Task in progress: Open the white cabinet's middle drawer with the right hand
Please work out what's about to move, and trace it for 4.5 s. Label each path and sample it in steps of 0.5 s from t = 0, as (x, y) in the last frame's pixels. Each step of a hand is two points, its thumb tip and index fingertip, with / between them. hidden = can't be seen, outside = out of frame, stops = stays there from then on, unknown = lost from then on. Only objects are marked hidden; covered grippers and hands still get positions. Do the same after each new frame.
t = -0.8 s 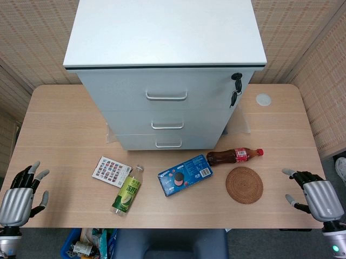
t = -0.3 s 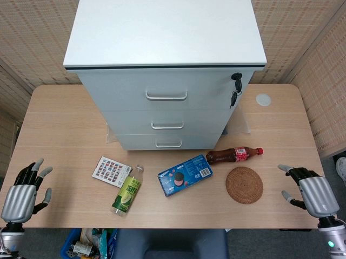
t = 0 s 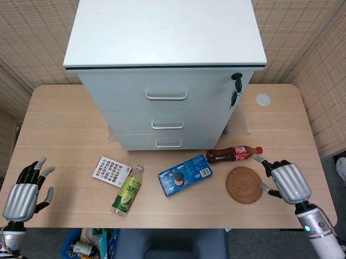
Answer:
white drawer with handle: (168, 140) (168, 140) (168, 140) (168, 141) (168, 144) (168, 148) (169, 151) (169, 155) (169, 160) (169, 161)
right robot hand: (261, 183)/(254, 157) (217, 168)/(203, 149) (202, 164)/(187, 146) (189, 162)/(175, 145) (187, 167)/(175, 151) (188, 173)/(176, 158) (190, 179)/(176, 165) (192, 187)/(176, 172) (194, 196)/(176, 182) (208, 197)/(190, 179)

